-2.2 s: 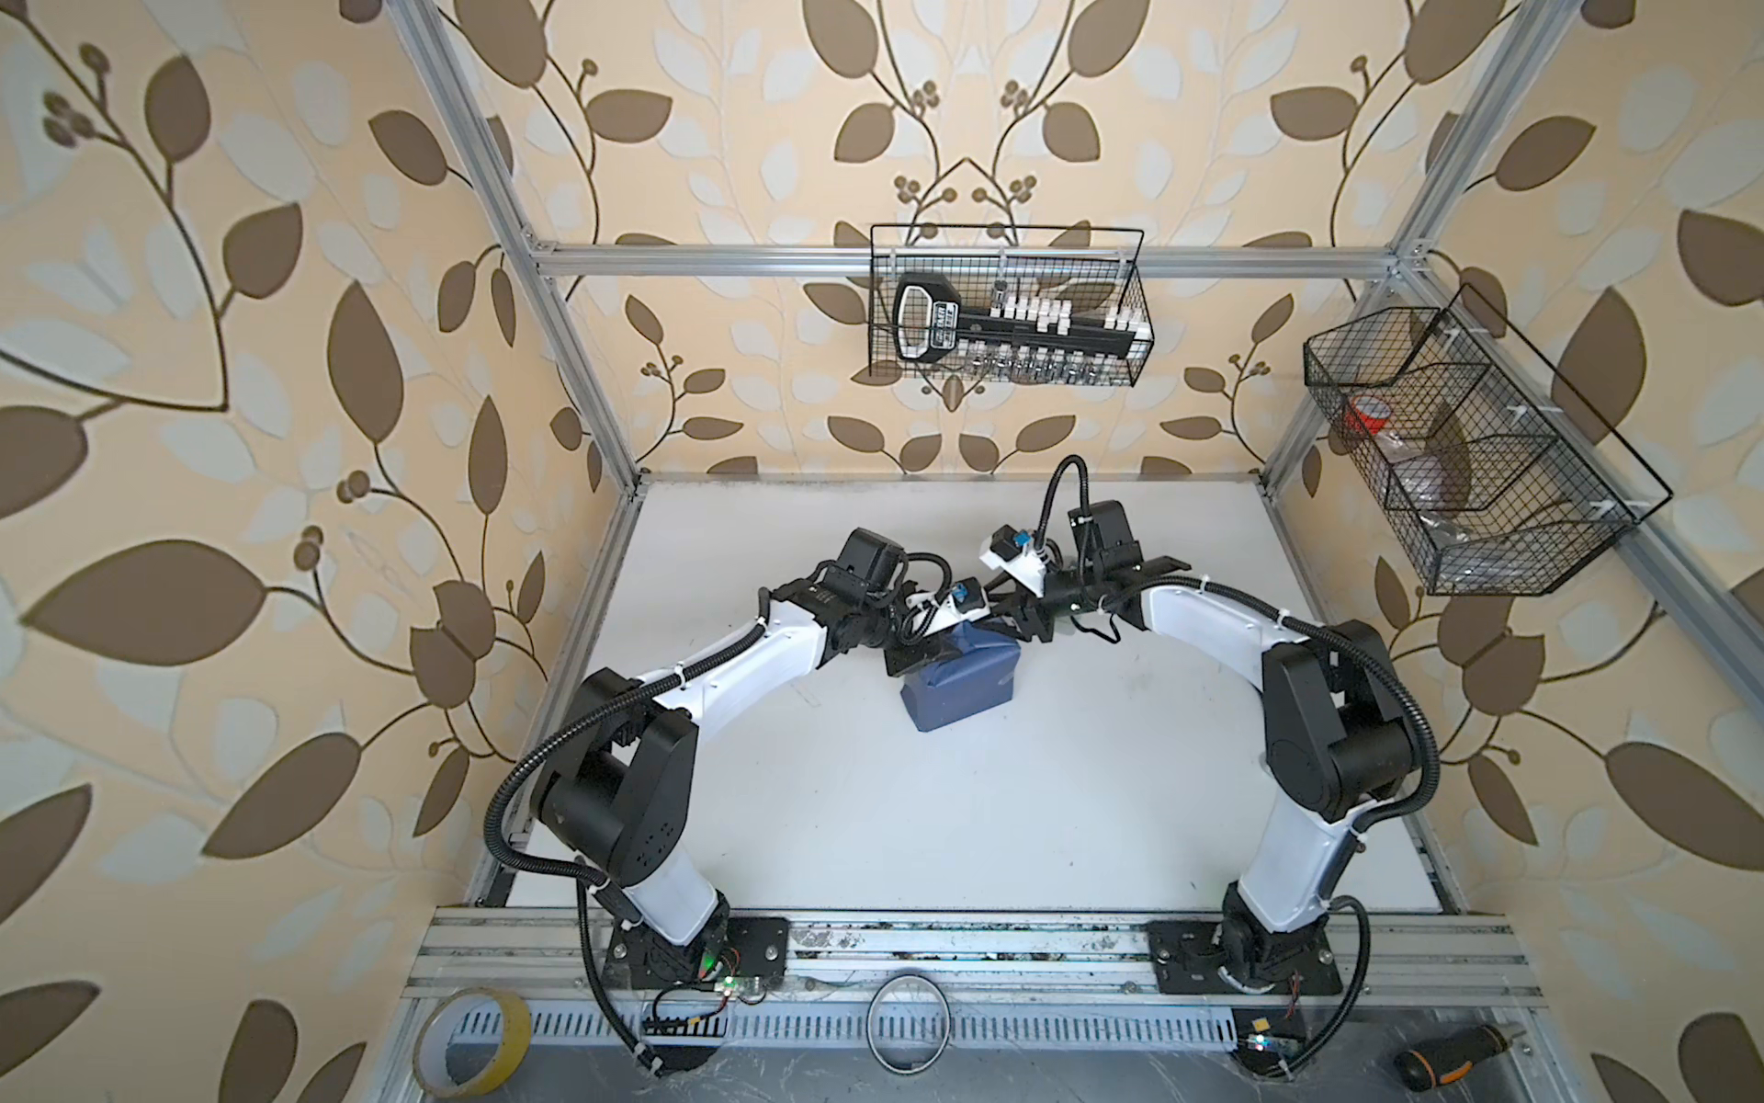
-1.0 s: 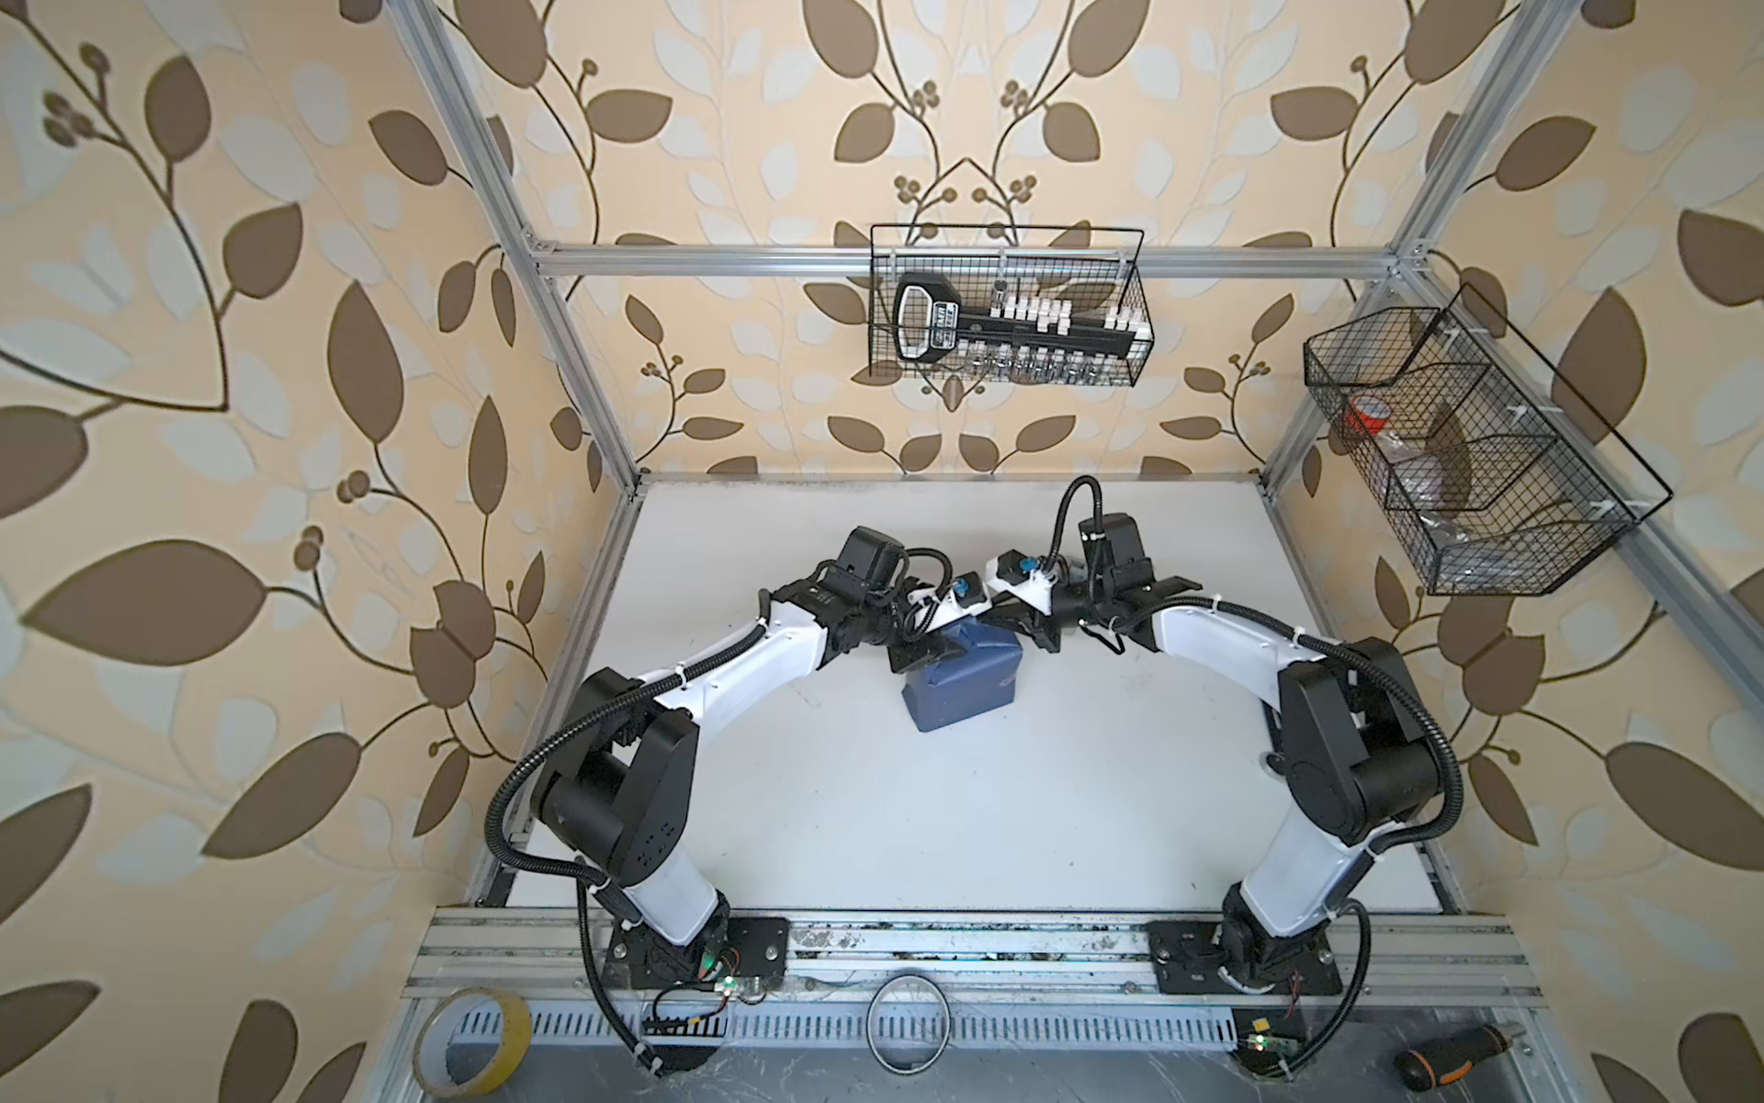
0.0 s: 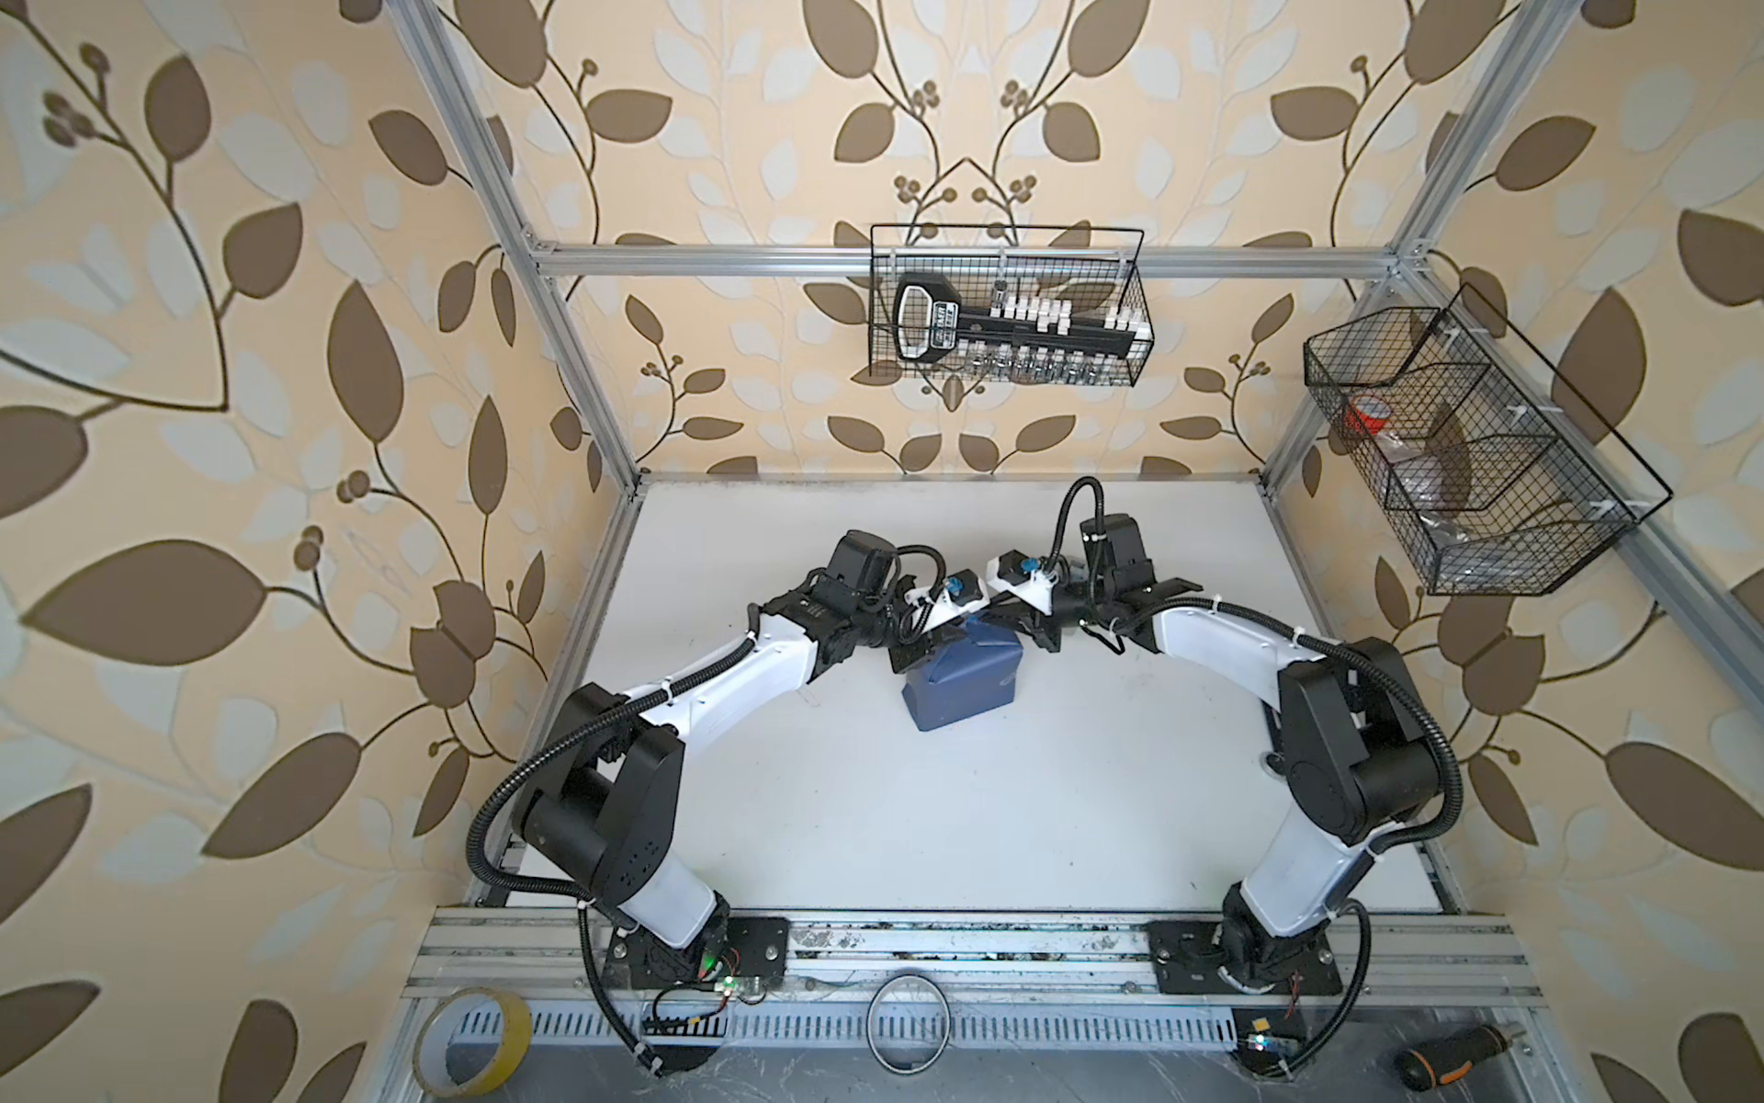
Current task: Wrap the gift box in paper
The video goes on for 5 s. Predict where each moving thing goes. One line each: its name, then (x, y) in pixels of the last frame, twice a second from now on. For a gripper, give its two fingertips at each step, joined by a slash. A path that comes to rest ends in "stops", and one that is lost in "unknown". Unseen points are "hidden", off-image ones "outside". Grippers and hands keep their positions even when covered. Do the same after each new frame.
left gripper: (948, 623)/(912, 662) (949, 630)/(914, 668) (953, 638)/(917, 675) (959, 648)/(927, 679) (961, 652)/(940, 677) (959, 641)/(947, 666) (957, 632)/(954, 657) (959, 638)/(954, 661) (959, 640)/(954, 662) (967, 660)/(961, 677) (970, 664)/(962, 678)
right gripper: (978, 615)/(1017, 634) (1006, 609)/(1017, 633) (1015, 606)/(1007, 634) (992, 623)/(1001, 641) (991, 632)/(1000, 649) (989, 635)/(999, 651) (985, 637)/(996, 654) stops

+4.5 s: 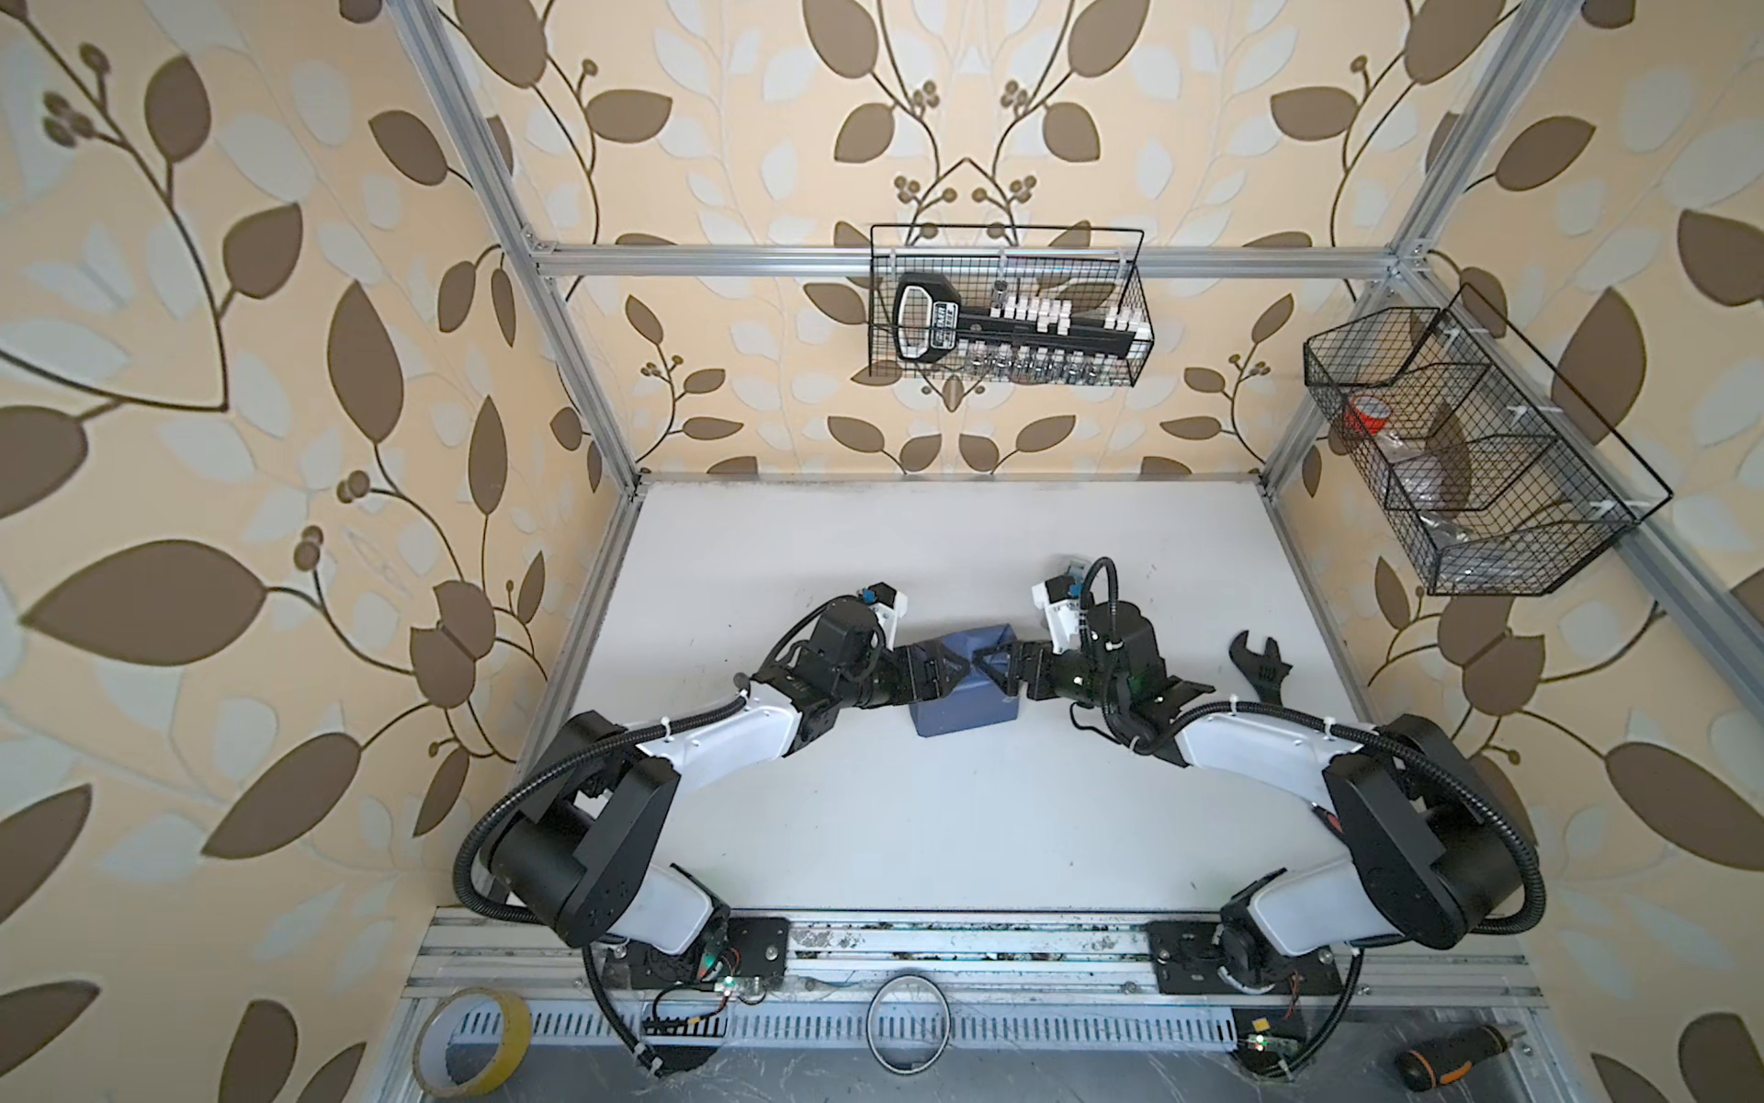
right gripper: (973, 656)/(984, 670) (980, 645)/(989, 661) (979, 649)/(987, 663) (1004, 631)/(1013, 646) (1035, 606)/(1045, 622) (1067, 582)/(1078, 598) stops

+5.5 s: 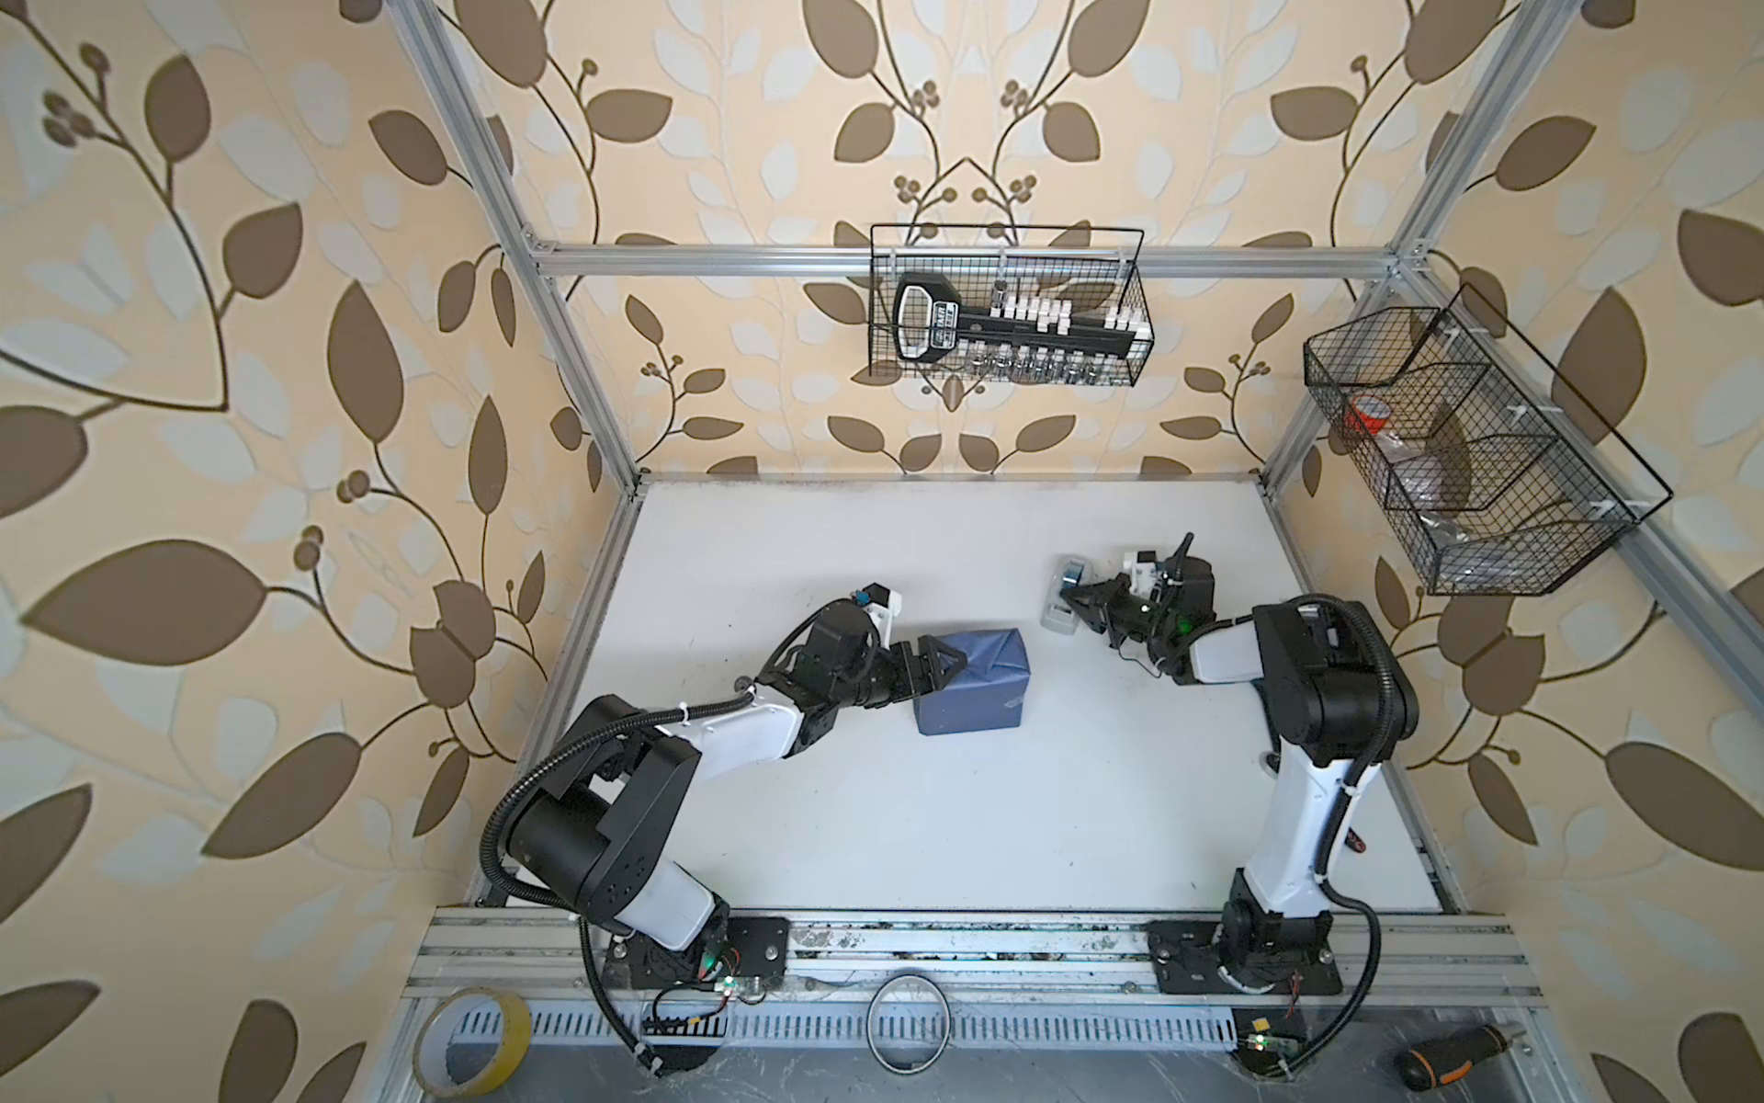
right gripper: (1061, 593)/(1067, 601) (1058, 599)/(1064, 607) (1055, 607)/(1061, 615) (1053, 619)/(1059, 627) (1057, 626)/(1062, 634) (1061, 640)/(1067, 648) (1052, 617)/(1057, 625) (1001, 638)/(1007, 646) (983, 654)/(988, 662) stops

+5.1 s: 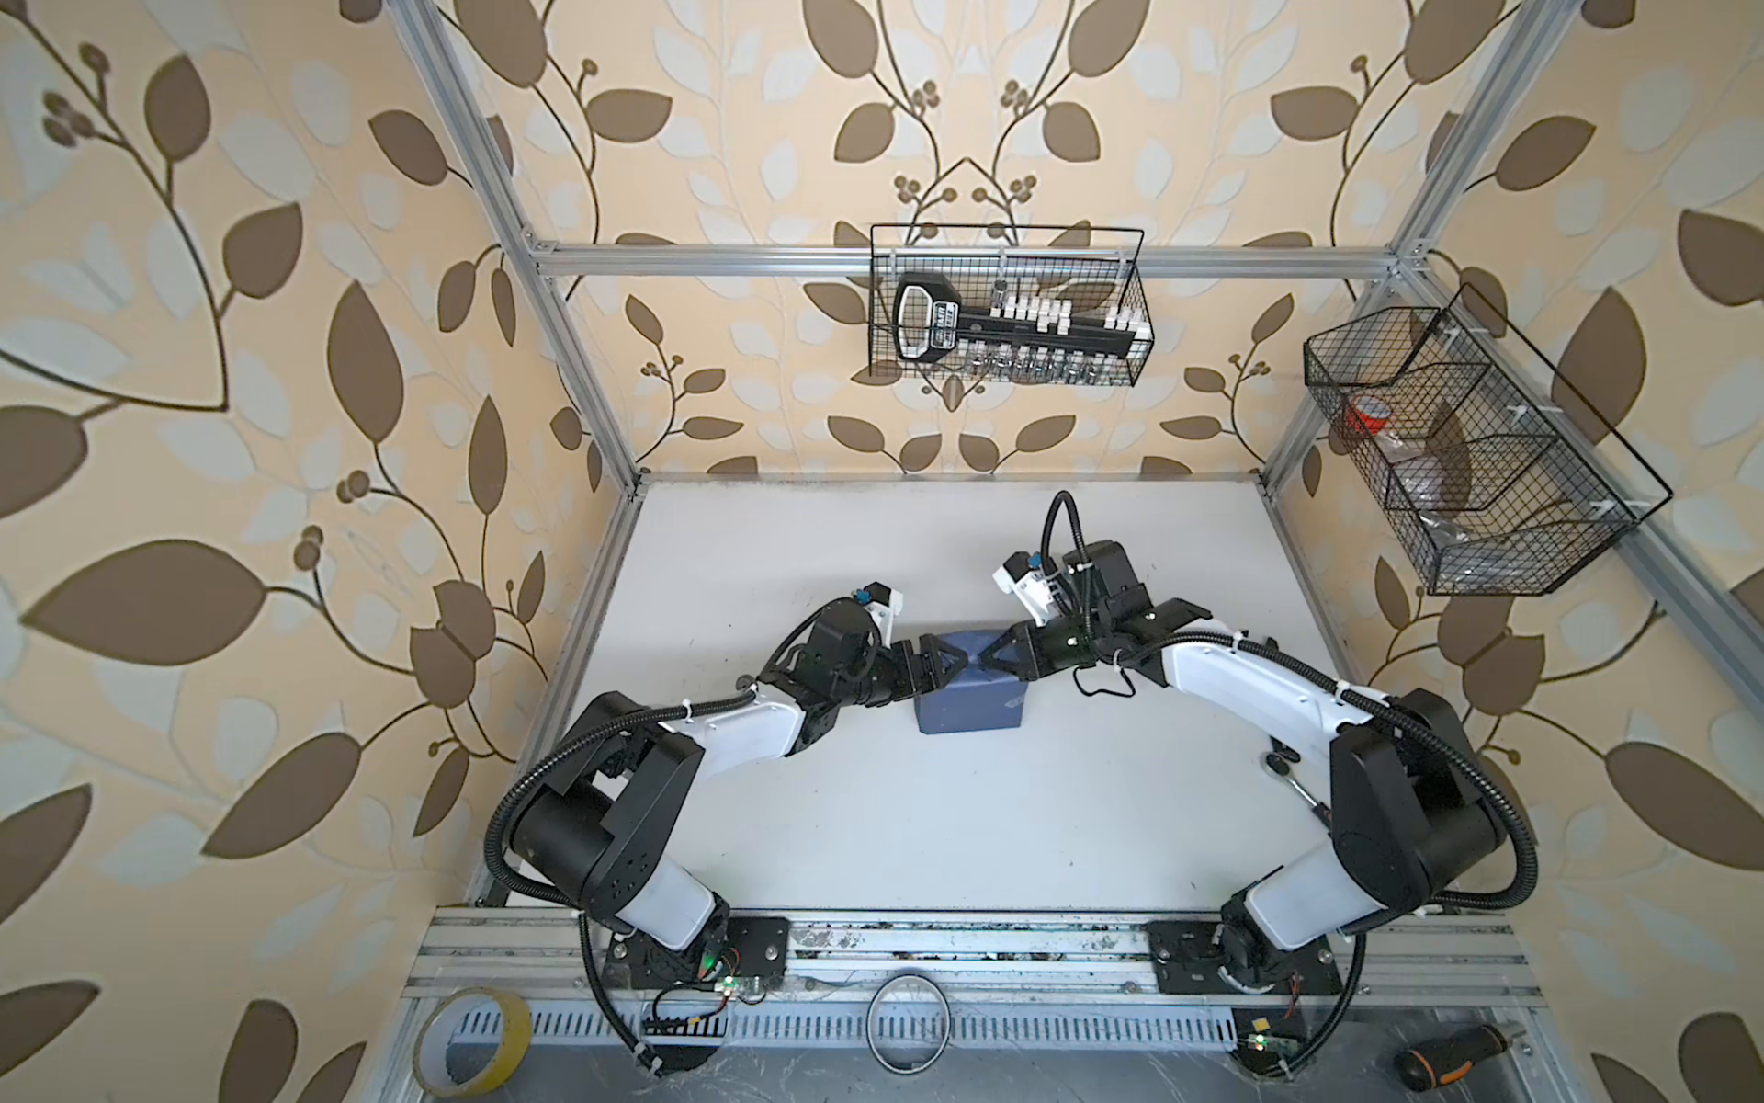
left gripper: (967, 656)/(959, 670) (967, 656)/(959, 670) (967, 656)/(959, 670) (967, 656)/(959, 670) (967, 656)/(959, 670) (967, 656)/(959, 670) (967, 656)/(959, 670) (967, 656)/(959, 670) (967, 656)/(959, 670) (965, 630)/(957, 648) (938, 685)/(932, 704)
right gripper: (978, 656)/(984, 665) (973, 654)/(981, 665) (980, 658)/(988, 669) (988, 663)/(996, 674) (987, 666)/(995, 677) (984, 667)/(992, 678) (980, 657)/(990, 670) (983, 645)/(994, 660) (994, 631)/(1005, 649) (1022, 671)/(1035, 692) (1002, 692)/(1018, 716)

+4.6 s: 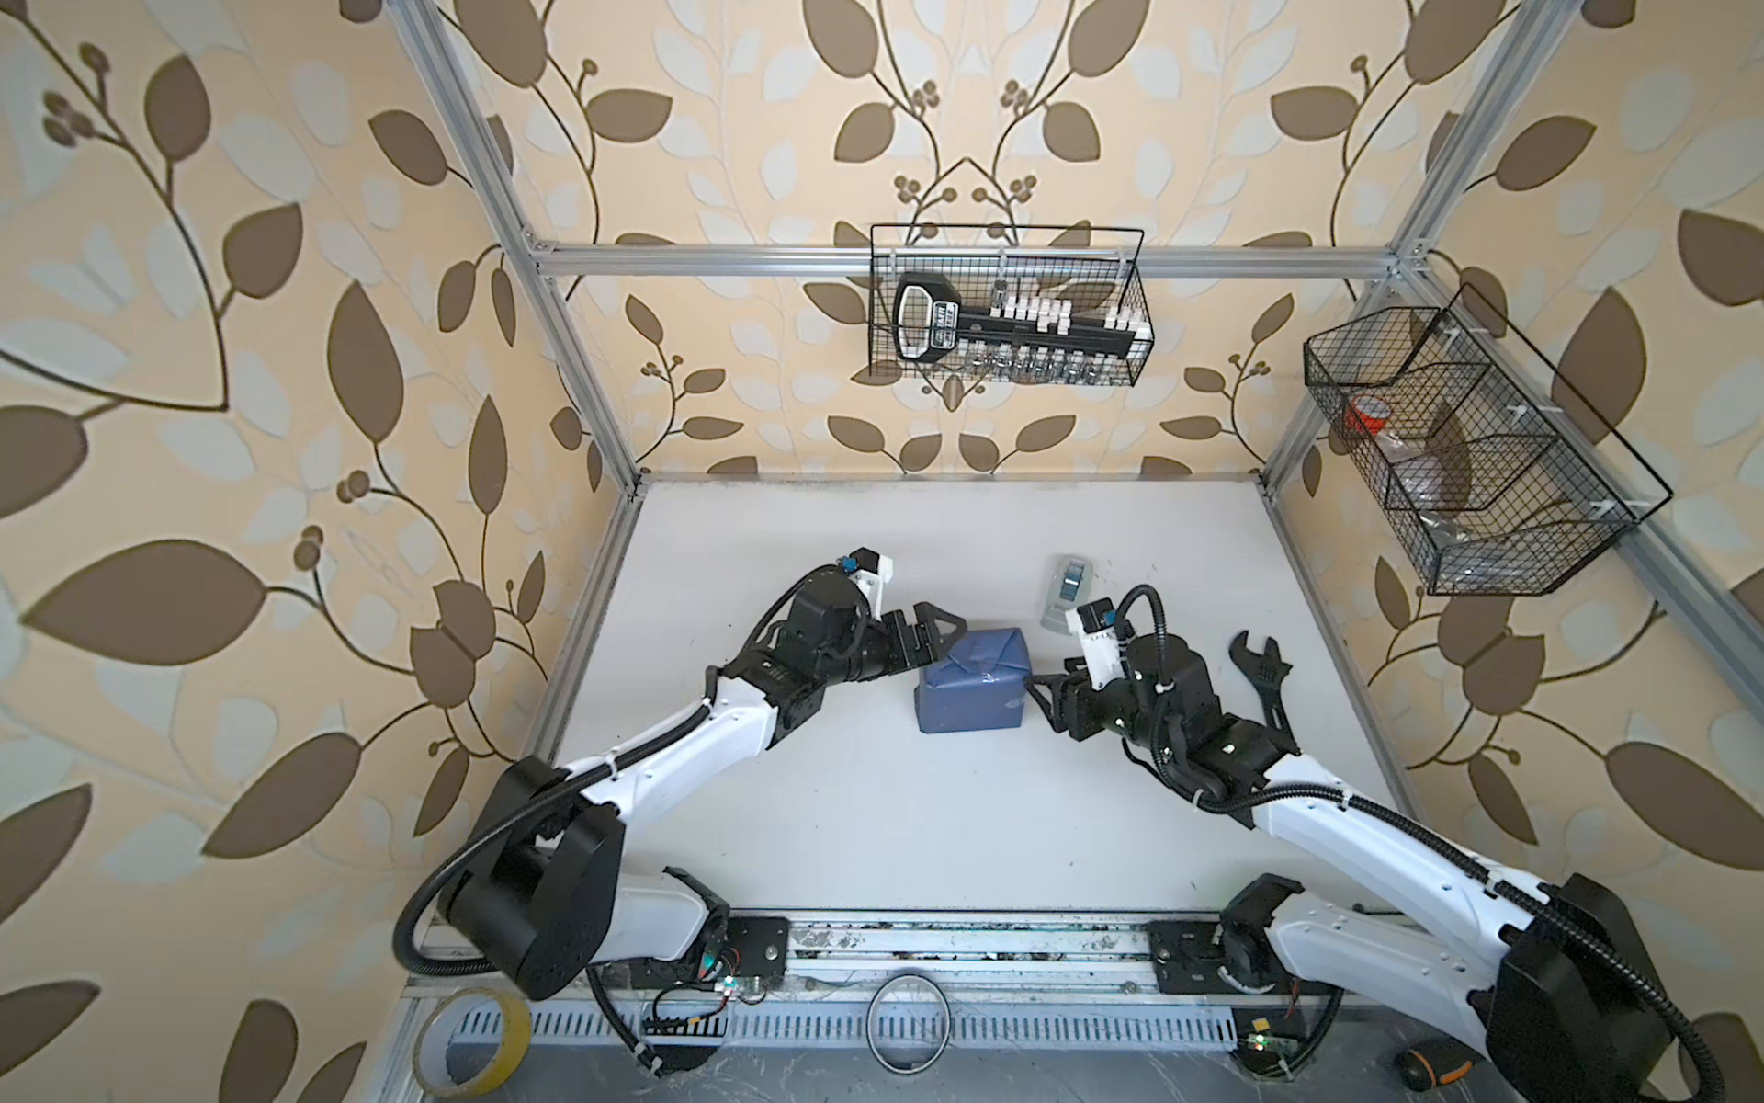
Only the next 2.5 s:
gift box wrapped in blue paper: (970, 681) (973, 681) (972, 670) (961, 625) (956, 607) (956, 607)
left gripper: (965, 623)/(956, 642) (932, 700)/(926, 720) (938, 696)/(930, 716) (910, 628)/(906, 656) (824, 608)/(828, 641) (773, 615)/(779, 651)
right gripper: (1028, 681)/(1042, 703) (995, 695)/(1011, 720) (989, 674)/(1003, 699) (1023, 608)/(1037, 639) (1091, 617)/(1098, 651) (1144, 641)/(1142, 679)

